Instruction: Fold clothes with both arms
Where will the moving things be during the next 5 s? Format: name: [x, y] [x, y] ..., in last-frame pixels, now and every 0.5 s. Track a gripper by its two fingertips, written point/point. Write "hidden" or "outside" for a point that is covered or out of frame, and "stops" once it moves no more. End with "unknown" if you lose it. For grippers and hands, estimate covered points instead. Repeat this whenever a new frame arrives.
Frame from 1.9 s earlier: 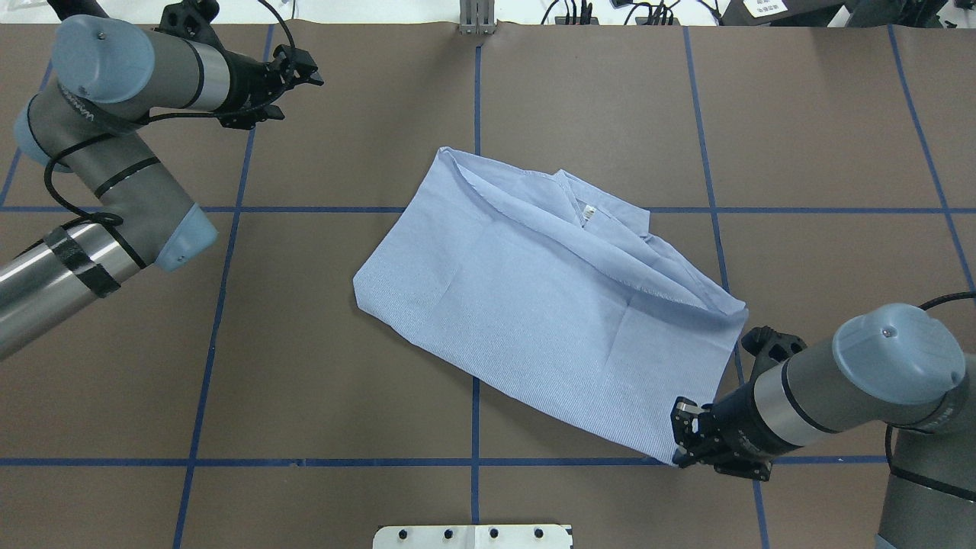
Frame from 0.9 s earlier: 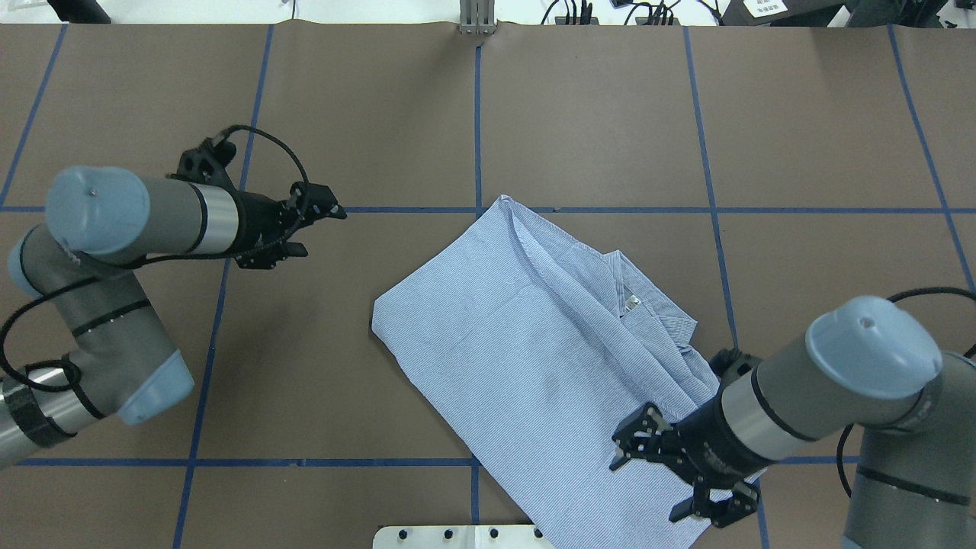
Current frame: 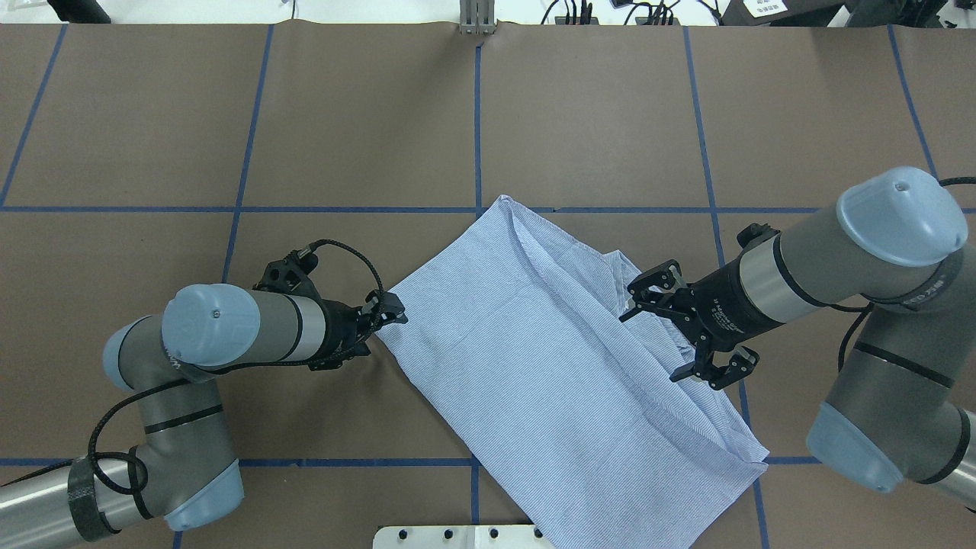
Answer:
light blue striped shirt: [560, 378] [561, 376] [562, 374] [530, 342] [489, 300] [477, 281] stops
robot's left gripper: [368, 347]/[403, 317] [376, 344]/[403, 322] [385, 331]/[394, 324] [379, 256]/[380, 256] [382, 146]/[382, 146] [368, 117]/[387, 107] [299, 114]/[338, 89] [288, 108]/[327, 81] [284, 103]/[322, 75] [276, 98]/[314, 70] [269, 102]/[307, 74]
robot's right gripper: [624, 320]/[670, 374] [625, 323]/[671, 376] [623, 324]/[670, 377] [622, 325]/[668, 378] [620, 307]/[665, 361] [566, 295]/[607, 344] [516, 374]/[569, 406] [542, 410]/[602, 423] [595, 399]/[655, 406] [593, 371]/[653, 379] [552, 328]/[610, 336]

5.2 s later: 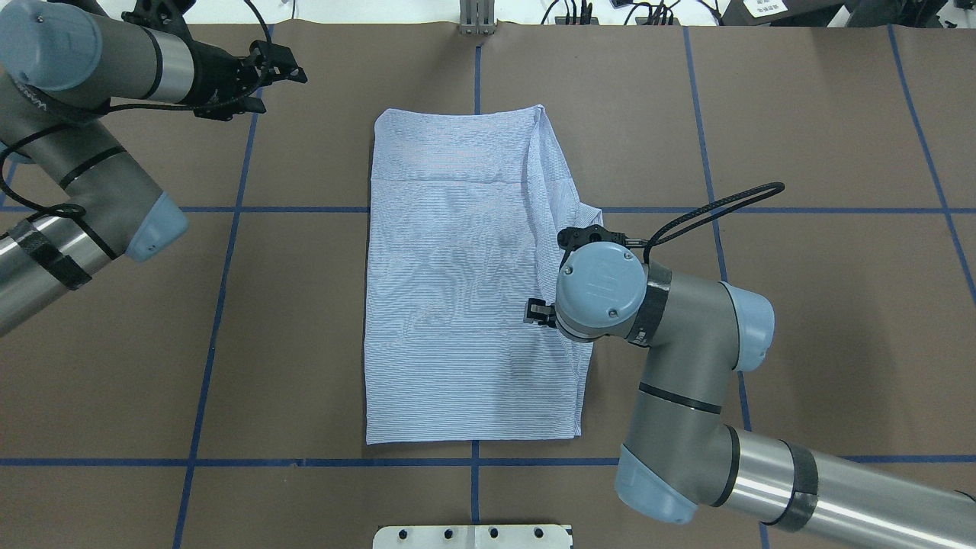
robot's right gripper: [547, 322]/[604, 329] [547, 305]/[602, 311] [600, 289]/[656, 291] [602, 282]/[660, 286] [564, 293]/[615, 322] [529, 344]/[569, 389] [533, 379]/[569, 424] [543, 389]/[580, 433] [546, 394]/[578, 432] [560, 413]/[562, 416] [557, 413]/[558, 415]

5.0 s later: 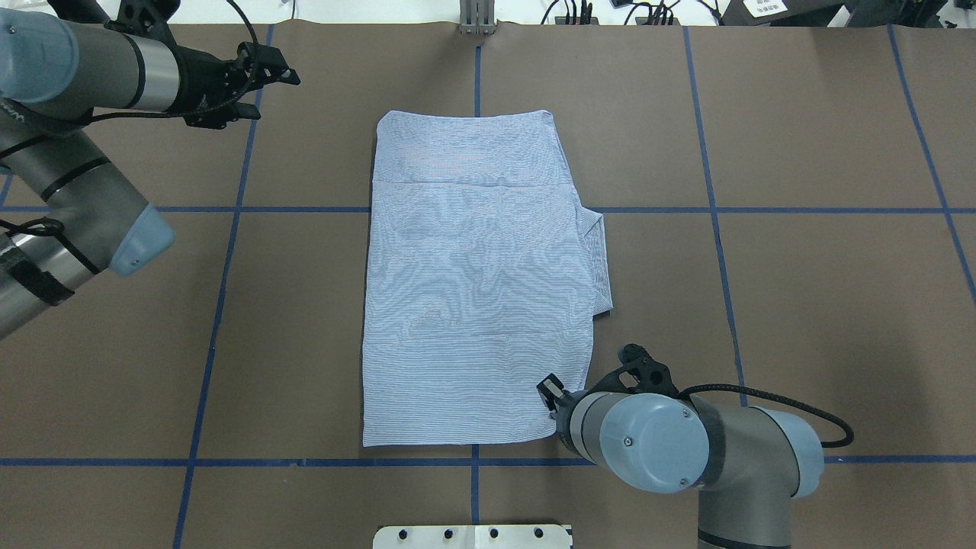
light blue striped shirt: [479, 284] [480, 286] [480, 290] [480, 291] [480, 291] [480, 291] [480, 290] [483, 268] [482, 242] [481, 216] [482, 206]
robot's left gripper: [259, 112]/[296, 81] [268, 196]/[298, 156] [321, 339]/[351, 299] [349, 420]/[379, 386] [360, 449]/[386, 423] [372, 451]/[385, 438] [384, 439]/[384, 439] [381, 364]/[381, 364] [380, 238]/[380, 237] [375, 177]/[375, 176] [391, 145]/[391, 144]
robot's right gripper: [557, 414]/[558, 415] [561, 415]/[563, 417] [560, 421]/[561, 423] [560, 422]/[561, 424] [560, 422]/[561, 424] [560, 422]/[561, 424] [560, 419]/[561, 420] [567, 368]/[569, 370] [565, 268]/[566, 270] [555, 202]/[556, 204] [549, 170]/[550, 172]

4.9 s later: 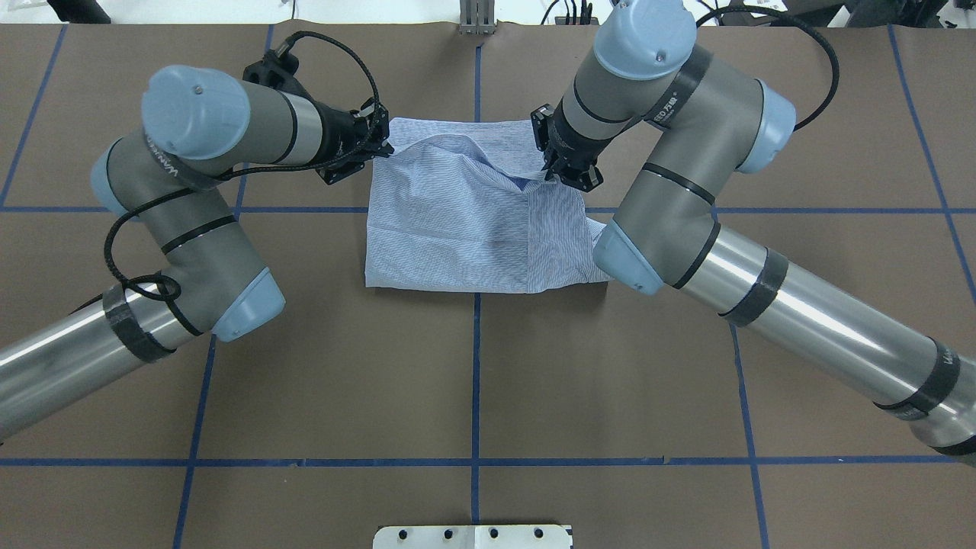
light blue striped shirt: [482, 209] [484, 195] [488, 180] [488, 165] stops
robot's left gripper: [387, 150]/[387, 149] [397, 131]/[398, 131] [403, 123]/[403, 122] [390, 93]/[398, 85] [356, 87]/[387, 54] [301, 120]/[336, 94] [191, 165]/[232, 158] [40, 191]/[95, 209] outside outside outside
robot's right gripper: [547, 174]/[549, 176] [553, 157]/[555, 158] [552, 138]/[553, 140] [540, 94]/[555, 110] [544, 54]/[581, 91] [593, 74]/[634, 111] [703, 136]/[757, 160] [830, 208]/[892, 219] [935, 250]/outside outside outside

